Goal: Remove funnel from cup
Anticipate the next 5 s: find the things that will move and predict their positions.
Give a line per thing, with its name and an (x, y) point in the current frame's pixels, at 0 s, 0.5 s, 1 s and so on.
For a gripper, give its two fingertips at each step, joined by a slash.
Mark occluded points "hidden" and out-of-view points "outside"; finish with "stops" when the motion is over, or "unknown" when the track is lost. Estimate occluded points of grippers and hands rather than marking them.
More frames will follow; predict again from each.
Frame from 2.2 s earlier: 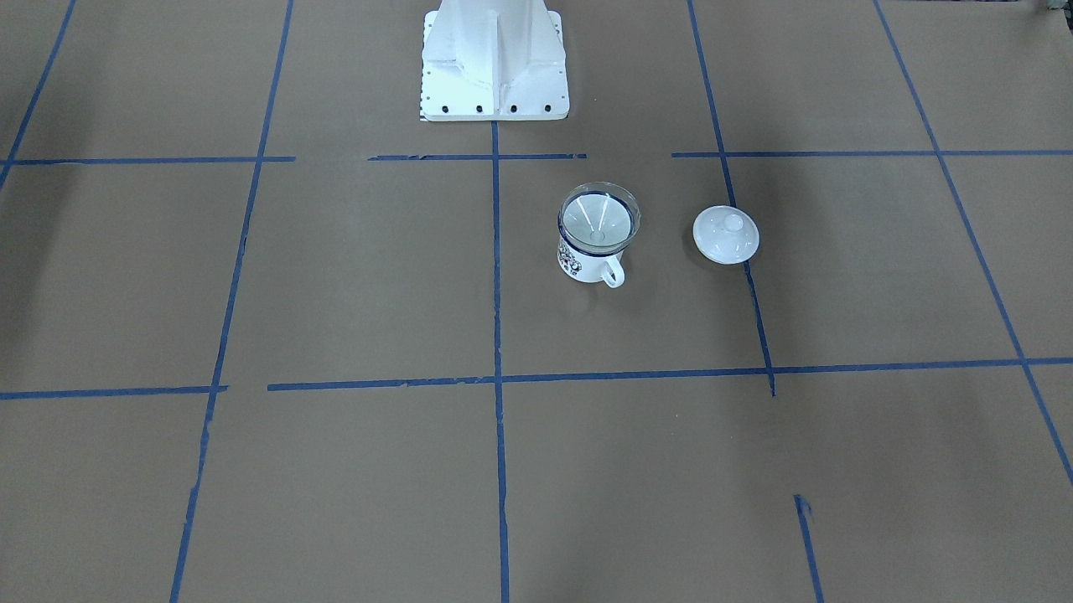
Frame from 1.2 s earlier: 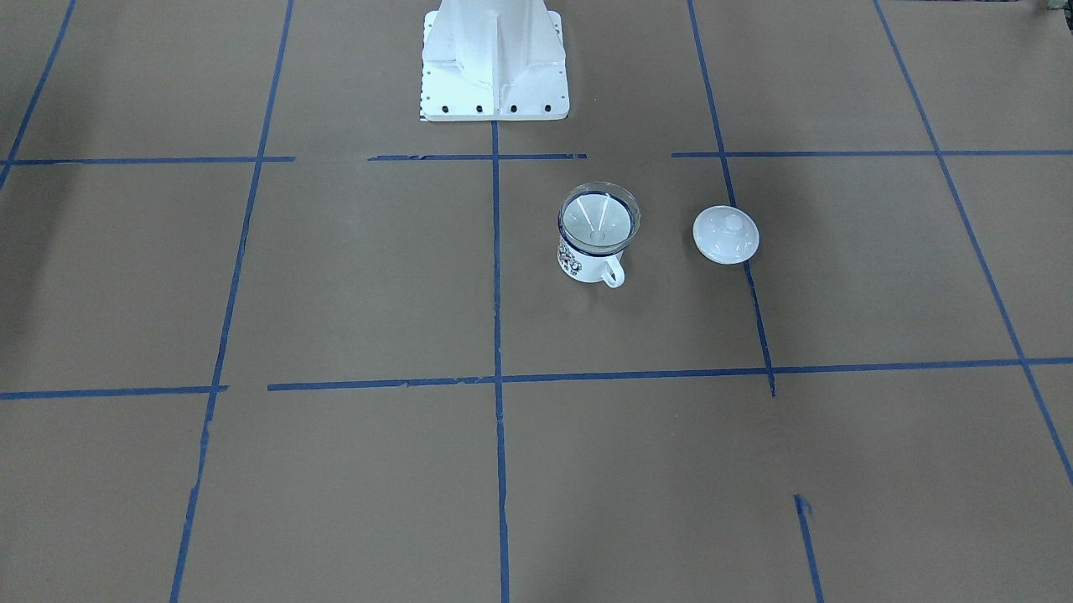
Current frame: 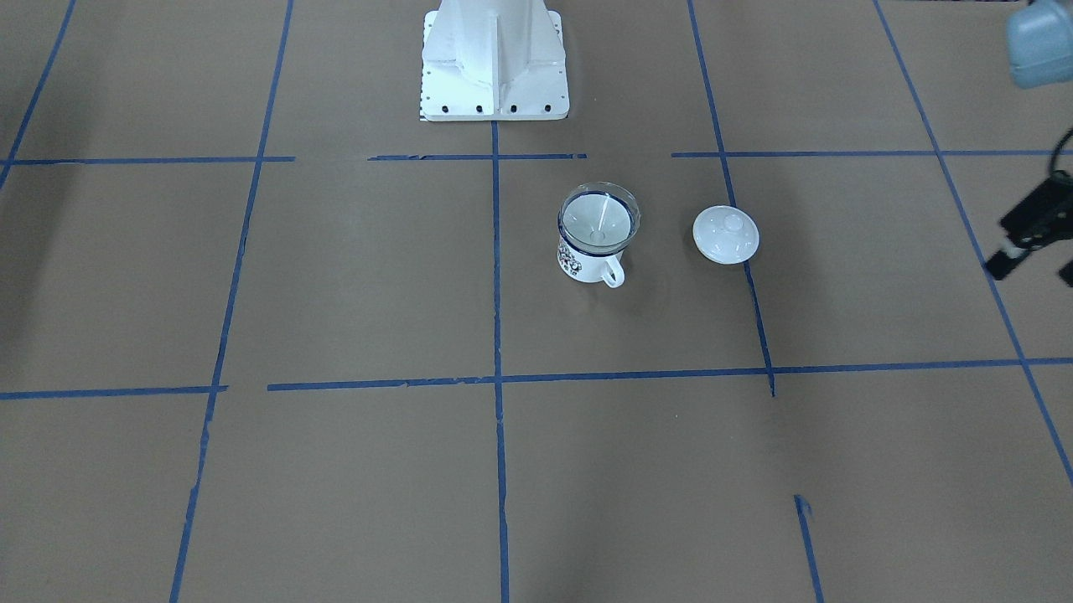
clear plastic funnel: (599, 223) (599, 223) (599, 223) (599, 223) (599, 223) (601, 225) (610, 225) (623, 202) (641, 210) (672, 295) (703, 379)
robot's left gripper: (950, 274)/(885, 270) (714, 245)/(651, 253) (621, 228)/(560, 242) (600, 236)/(549, 251) (584, 241)/(559, 248) (580, 240)/(562, 245) (576, 234)/(573, 234) (580, 195)/(578, 195) (607, 199)/(604, 200) (658, 260)/(656, 261) (702, 389)/(701, 391)

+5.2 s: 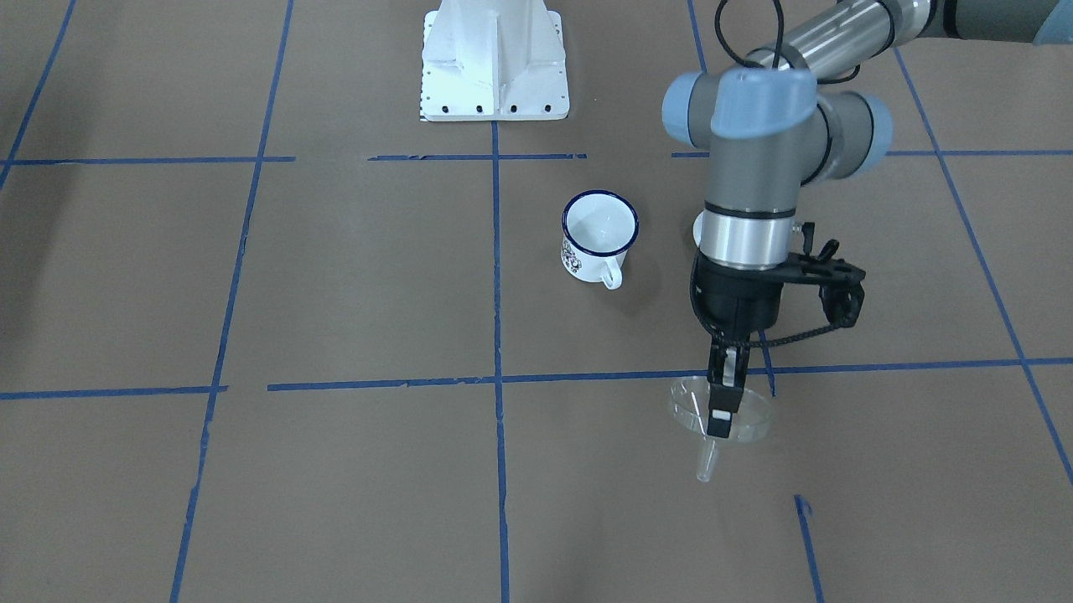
clear plastic funnel: (718, 419) (745, 486) (743, 489) (739, 484) stops
robot's left gripper: (724, 444)/(724, 446) (760, 500)/(761, 502) (754, 500)/(755, 501) (742, 491)/(742, 494) (730, 458)/(726, 489) (740, 400)/(710, 429) (787, 277)/(731, 290) (850, 210)/(790, 219) (806, 195)/(751, 200) (772, 212)/(720, 217) (752, 228)/(705, 234)

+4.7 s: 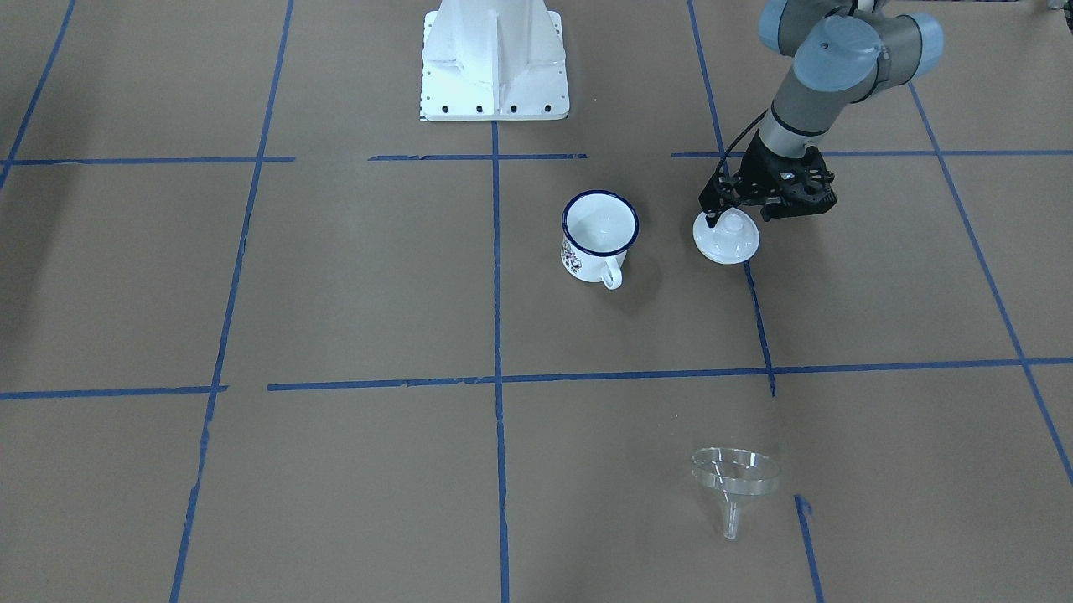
white round lid: (726, 235) (726, 235) (726, 235) (726, 235) (726, 235) (726, 230) (726, 217) (718, 206) (650, 207) (607, 215) (598, 225)
robot's left gripper: (762, 220)/(712, 226) (750, 228)/(703, 233) (749, 225)/(702, 231) (750, 225)/(705, 231) (747, 225)/(709, 230) (744, 226)/(714, 230) (739, 222)/(719, 224) (738, 186)/(717, 189) (662, 176)/(640, 181) (617, 205)/(596, 213) (611, 210)/(590, 217)

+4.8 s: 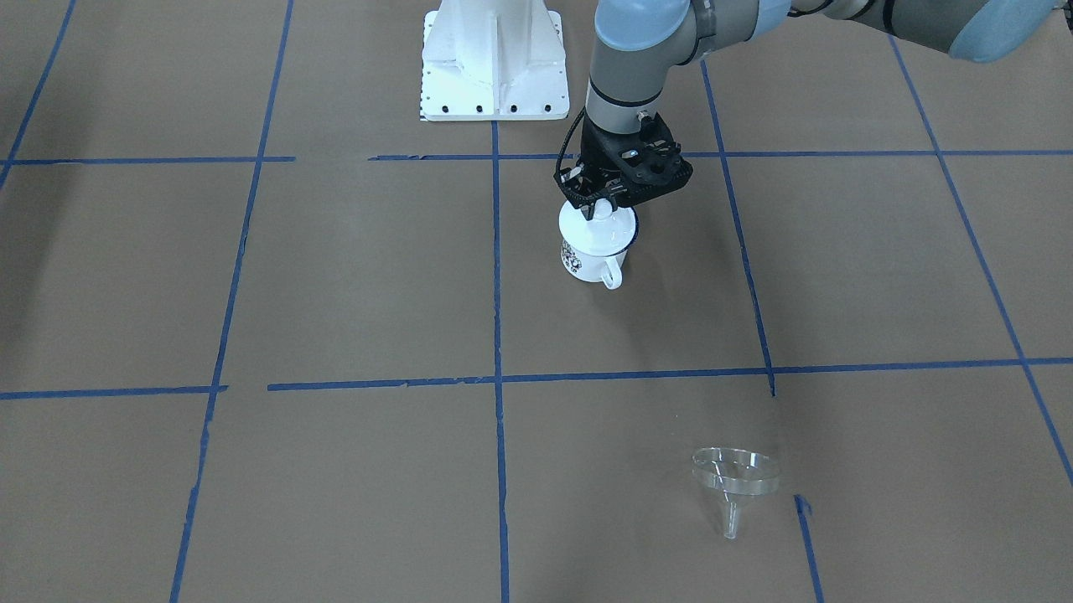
robot's left gripper: (610, 211)/(589, 218) (618, 208)/(597, 216) (618, 207)/(598, 215) (616, 209)/(596, 216) (616, 209)/(595, 216) (614, 207)/(594, 214) (616, 207)/(594, 214) (648, 183)/(591, 198) (815, 193)/(745, 196) outside/(1056, 208) outside

